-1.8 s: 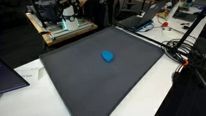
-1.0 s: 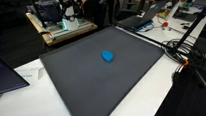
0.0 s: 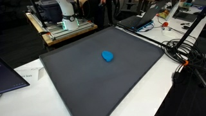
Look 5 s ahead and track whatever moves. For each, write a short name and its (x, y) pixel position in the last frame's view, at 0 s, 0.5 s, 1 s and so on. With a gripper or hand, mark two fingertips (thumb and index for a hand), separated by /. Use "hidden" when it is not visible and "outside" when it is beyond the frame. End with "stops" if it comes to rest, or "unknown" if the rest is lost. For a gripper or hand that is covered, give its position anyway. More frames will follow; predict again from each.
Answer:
teal spoon with black handle: hidden (98, 15) (98, 13) (97, 11) (96, 9) (95, 9) (95, 8) (98, 9) (101, 10) (103, 11) (107, 16)
human hand: (101, 4)/(104, 4) (99, 11)/(101, 13) (97, 10)/(100, 13) (96, 8)/(99, 10) (94, 6)/(98, 8) (100, 6)/(102, 9) (106, 7)/(107, 10) (105, 5)/(107, 7) (104, 3)/(106, 4) (105, 3)/(107, 5) outside
gripper: outside outside outside outside outside outside outside outside outside outside (106, 3)/(110, 3)

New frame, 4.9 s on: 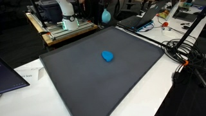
teal spoon with black handle: (106, 13) (112, 23) (117, 32) (117, 37) (117, 42) (117, 42) (117, 43) (117, 43) (117, 44) (118, 47) (119, 48)
gripper: (103, 0)/(108, 0) (112, 11)/(116, 10) (116, 21)/(120, 21) (116, 30)/(121, 29) (115, 33)/(119, 32) (115, 33)/(119, 32) (116, 33)/(120, 32) (117, 32)/(121, 32) (120, 33)/(123, 34) (122, 36)/(124, 38) (124, 38)/(125, 40)

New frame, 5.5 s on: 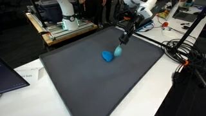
teal spoon with black handle: (119, 49) (120, 49) (120, 50) (116, 51) (114, 49) (115, 48) stops
gripper: (124, 38)/(124, 41) (124, 38)/(124, 41) (125, 39)/(126, 41) (119, 40)/(121, 41) (114, 39)/(118, 38) (113, 39)/(117, 37) (112, 40)/(116, 37) (112, 41)/(116, 37) (109, 41)/(113, 37) (107, 42)/(111, 37) (107, 46)/(110, 40)

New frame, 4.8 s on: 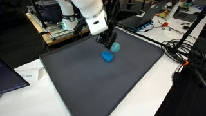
teal spoon with black handle: (114, 46) (114, 48) (114, 51) (113, 53) (113, 53) (113, 52) (112, 51) (112, 51) (110, 51) (107, 51) (107, 48)
gripper: (107, 44)/(111, 38) (107, 48)/(110, 42) (106, 52)/(109, 45) (104, 54)/(107, 48) (104, 52)/(108, 46) (105, 49)/(109, 44) (106, 46)/(111, 42) (105, 45)/(110, 41) (104, 46)/(109, 43) (102, 42)/(108, 40) (102, 39)/(108, 37)

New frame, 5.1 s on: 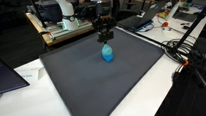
teal spoon with black handle: (107, 48) (108, 44) (110, 41) (112, 40) (114, 41) (117, 44) (118, 46) (119, 50) (119, 55) (118, 58) (120, 61)
gripper: (102, 38)/(108, 37) (105, 35)/(110, 34) (107, 30)/(113, 30) (110, 28)/(115, 28) (115, 30)/(119, 31) (120, 32)/(123, 32) (122, 35)/(125, 36) (124, 40)/(127, 41) (123, 45)/(126, 45) (122, 50)/(125, 49) (118, 53)/(123, 52)

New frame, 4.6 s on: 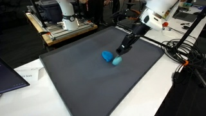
teal spoon with black handle: (118, 59) (120, 62) (121, 63) (119, 60) (115, 54) (113, 49) (111, 44) (110, 39) (108, 35) (108, 38) (109, 42)
gripper: (121, 50)/(125, 49) (118, 54)/(123, 52) (122, 56)/(127, 54) (117, 54)/(123, 51) (112, 46)/(118, 43) (106, 37)/(112, 34) (106, 33)/(112, 30) (106, 32)/(111, 29) (104, 29)/(110, 26) (103, 34)/(109, 30) (104, 40)/(110, 38)

